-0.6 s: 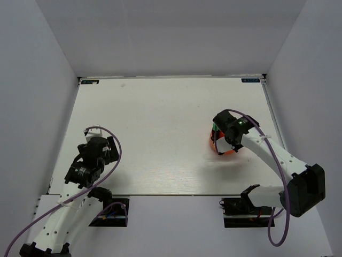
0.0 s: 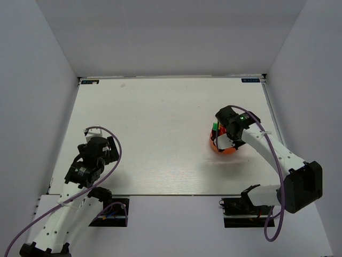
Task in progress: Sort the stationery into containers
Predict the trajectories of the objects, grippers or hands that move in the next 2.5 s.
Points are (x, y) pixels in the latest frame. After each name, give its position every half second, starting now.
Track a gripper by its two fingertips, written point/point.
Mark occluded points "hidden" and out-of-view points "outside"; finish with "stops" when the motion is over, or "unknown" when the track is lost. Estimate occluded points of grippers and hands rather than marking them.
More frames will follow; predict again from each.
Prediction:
robot's left gripper: (95, 156)/(113, 151) (95, 156)/(113, 152) (95, 156)/(113, 152) (95, 156)/(113, 152) (95, 156)/(113, 152) (108, 153)/(108, 153)
robot's right gripper: (255, 134)/(254, 133) (252, 134)/(251, 132) (249, 134)/(248, 132) (249, 136)/(245, 130) (247, 130)/(243, 124) (226, 126)/(228, 116)

